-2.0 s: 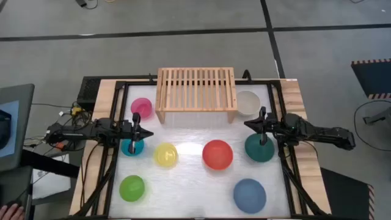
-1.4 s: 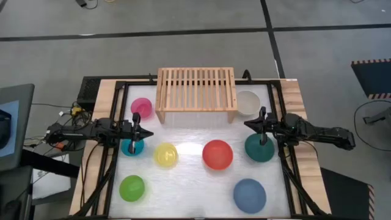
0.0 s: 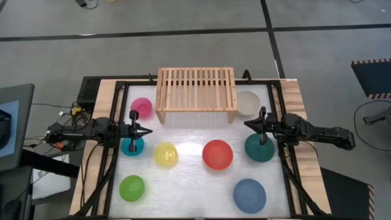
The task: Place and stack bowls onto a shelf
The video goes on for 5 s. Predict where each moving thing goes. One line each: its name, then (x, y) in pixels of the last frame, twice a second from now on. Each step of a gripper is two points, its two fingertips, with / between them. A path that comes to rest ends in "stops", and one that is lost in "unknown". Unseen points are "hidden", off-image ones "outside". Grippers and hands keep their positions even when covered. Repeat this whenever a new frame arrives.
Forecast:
yellow bowl: (166, 155) (166, 155) (166, 155) (165, 154) (161, 153) (173, 130) (180, 86) (176, 81) stops
robot's left gripper: (153, 132)/(153, 132) (155, 136)/(155, 136) (160, 137)/(160, 142) (162, 139)/(162, 145) (165, 142)/(165, 142) (174, 115)/(174, 115) (176, 74)/(176, 74) (171, 71)/(171, 71) (168, 64)/(172, 68) (176, 72)/(179, 79) (182, 93)/(185, 100)
robot's right gripper: (244, 124)/(244, 123) (251, 112)/(251, 112) (252, 101)/(252, 100) (246, 100)/(249, 97) (242, 108)/(244, 104) (243, 105)/(244, 104) (243, 108)/(243, 106) (242, 109)/(244, 106) (247, 104)/(251, 101) (258, 90)/(263, 89) (261, 94)/(267, 92)

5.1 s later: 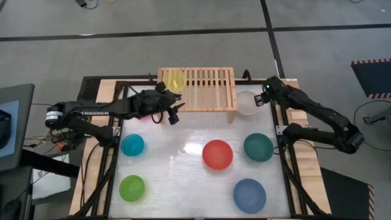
white bowl: (246, 103) (246, 103) (246, 105) (249, 94) (254, 73) (234, 81) (223, 86) (219, 84) (216, 81) stops
robot's left gripper: (182, 96)/(185, 103) (183, 105)/(185, 112) (182, 106)/(185, 113) (182, 107)/(184, 114) (183, 106)/(185, 113) (183, 105)/(185, 112) (183, 105)/(185, 112) (183, 105)/(185, 112) (182, 107)/(184, 114) (182, 112)/(184, 119) (197, 125)/(197, 132)
robot's right gripper: (262, 95)/(269, 93) (256, 103)/(262, 101) (256, 107)/(260, 106) (261, 93)/(261, 93) (265, 69)/(266, 69) (236, 78)/(236, 78) (230, 81)/(230, 81) (227, 80)/(230, 77) (231, 73)/(238, 67) (236, 108)/(241, 103) (240, 121)/(245, 115)

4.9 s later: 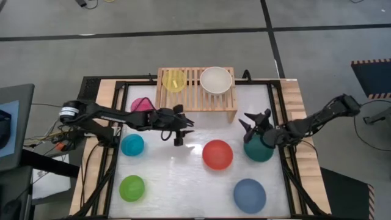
robot's left gripper: (195, 124)/(195, 131) (196, 126)/(196, 133) (185, 119)/(186, 126) (186, 133)/(186, 141) (184, 138)/(185, 145) (203, 138)/(204, 145) (201, 129)/(203, 136) (177, 134)/(178, 142) (170, 129)/(172, 137) (182, 127)/(181, 134) (203, 127)/(203, 133)
robot's right gripper: (239, 120)/(244, 114) (242, 121)/(247, 116) (240, 115)/(245, 111) (237, 123)/(242, 118) (235, 131)/(239, 126) (234, 138)/(238, 132) (232, 134)/(236, 129) (237, 129)/(242, 126) (241, 130)/(247, 128) (248, 139)/(255, 137) (241, 141)/(247, 138)

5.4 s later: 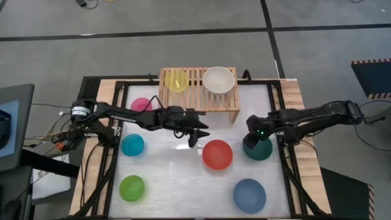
dark green bowl: (258, 146) (258, 146) (258, 146) (258, 146) (252, 146) (247, 146) (247, 143) (241, 128) (230, 105) (224, 90) (221, 80)
robot's left gripper: (209, 127)/(210, 133) (206, 129)/(208, 135) (195, 129)/(196, 135) (190, 123)/(191, 130) (189, 121)/(191, 128) (188, 117)/(190, 123) (186, 116)/(188, 122) (186, 116)/(188, 122) (176, 107)/(179, 113) (175, 108)/(178, 113) (170, 111)/(174, 116)
robot's right gripper: (245, 143)/(250, 139) (230, 138)/(235, 135) (233, 142)/(239, 139) (253, 144)/(259, 140) (239, 147)/(245, 144) (240, 137)/(246, 132) (252, 135)/(258, 131) (250, 137)/(251, 137) (240, 109)/(240, 109) (231, 62)/(231, 62) (228, 67)/(229, 66)

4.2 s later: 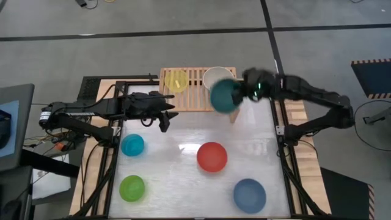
dark green bowl: (226, 96) (223, 86) (219, 76) (221, 76) (221, 75) (219, 75) (219, 78) (219, 80) stops
robot's left gripper: (176, 107)/(178, 113) (172, 110)/(176, 115) (170, 111)/(174, 116) (170, 111)/(174, 116) (170, 111)/(174, 116) (170, 110)/(174, 115) (170, 110)/(174, 115) (169, 111)/(173, 115) (169, 109)/(173, 114) (166, 118)/(169, 123) (158, 129)/(160, 136)
robot's right gripper: (234, 86)/(234, 86) (229, 68)/(229, 68) (228, 71)/(231, 70) (232, 65)/(238, 62) (230, 71)/(235, 68) (228, 69)/(232, 67) (229, 73)/(231, 72) (230, 70)/(230, 69) (229, 76)/(230, 75) (228, 74)/(235, 71) (235, 103)/(241, 102)

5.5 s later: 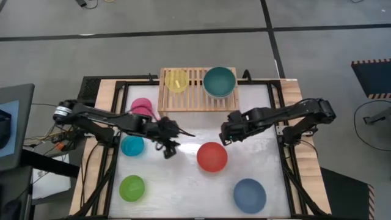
red bowl: (212, 157) (212, 157) (212, 157) (212, 157) (212, 157) (212, 157) (212, 157) (206, 124) (210, 86) (200, 94) (201, 81)
robot's left gripper: (180, 138)/(181, 145) (189, 143)/(191, 149) (154, 144)/(157, 150) (138, 148)/(141, 153) (138, 152)/(141, 157) (143, 152)/(146, 156) (151, 145)/(155, 151) (155, 138)/(160, 142) (160, 134)/(165, 139) (173, 105)/(178, 110) (176, 87)/(181, 93)
robot's right gripper: (233, 135)/(236, 134) (232, 144)/(235, 142) (234, 145)/(237, 143) (228, 144)/(231, 142) (225, 143)/(228, 140) (218, 148)/(222, 144) (219, 149)/(220, 148) (214, 112)/(214, 112) (220, 77)/(220, 77) (213, 81)/(214, 80) (218, 71)/(218, 71)

